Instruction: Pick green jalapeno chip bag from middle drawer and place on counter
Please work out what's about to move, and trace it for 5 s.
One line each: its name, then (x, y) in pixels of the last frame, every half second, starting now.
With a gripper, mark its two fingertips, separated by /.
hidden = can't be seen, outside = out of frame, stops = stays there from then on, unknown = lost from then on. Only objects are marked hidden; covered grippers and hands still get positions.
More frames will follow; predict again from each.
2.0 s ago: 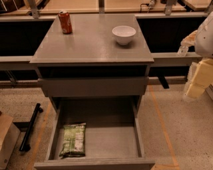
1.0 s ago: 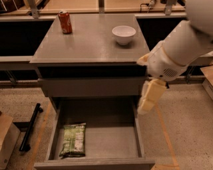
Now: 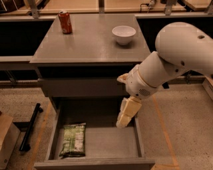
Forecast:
robot gripper with yellow fingers: (117, 79)/(119, 126) (106, 95)/(105, 138) (93, 107)/(90, 145) (91, 108)/(87, 145) (84, 109)/(80, 144) (77, 111)/(73, 143) (79, 114)/(75, 144) (78, 115)/(73, 145) (77, 117)/(71, 145) (74, 122)/(66, 149) (72, 128)/(64, 153)

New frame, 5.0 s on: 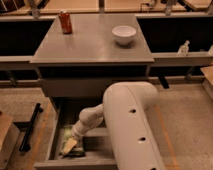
green jalapeno chip bag: (73, 140) (72, 141) (72, 142) (72, 143) (72, 143) (68, 136) (66, 126) (73, 110) (78, 97) (81, 87) (83, 79)
robot gripper with yellow fingers: (72, 128)/(64, 153) (71, 132)/(65, 151) (70, 137)/(66, 148) (69, 139)/(66, 146) (69, 139)/(66, 146) (65, 129)/(63, 136) (61, 120)/(60, 125) (70, 99)/(69, 108) (75, 85)/(74, 94) (77, 74)/(76, 83) (79, 66)/(78, 76)

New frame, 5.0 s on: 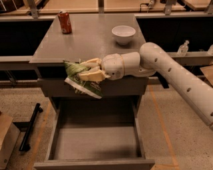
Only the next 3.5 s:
green jalapeno chip bag: (83, 79) (85, 55) (89, 36) (90, 25) (89, 29) (89, 34) (88, 38) (87, 38)
robot gripper with yellow fingers: (79, 66)/(78, 76) (80, 41)/(80, 51) (83, 20)/(82, 32) (85, 9)/(84, 21) (85, 15)/(83, 26) (85, 22)/(82, 32) (85, 28)/(82, 38) (82, 23)/(78, 37)

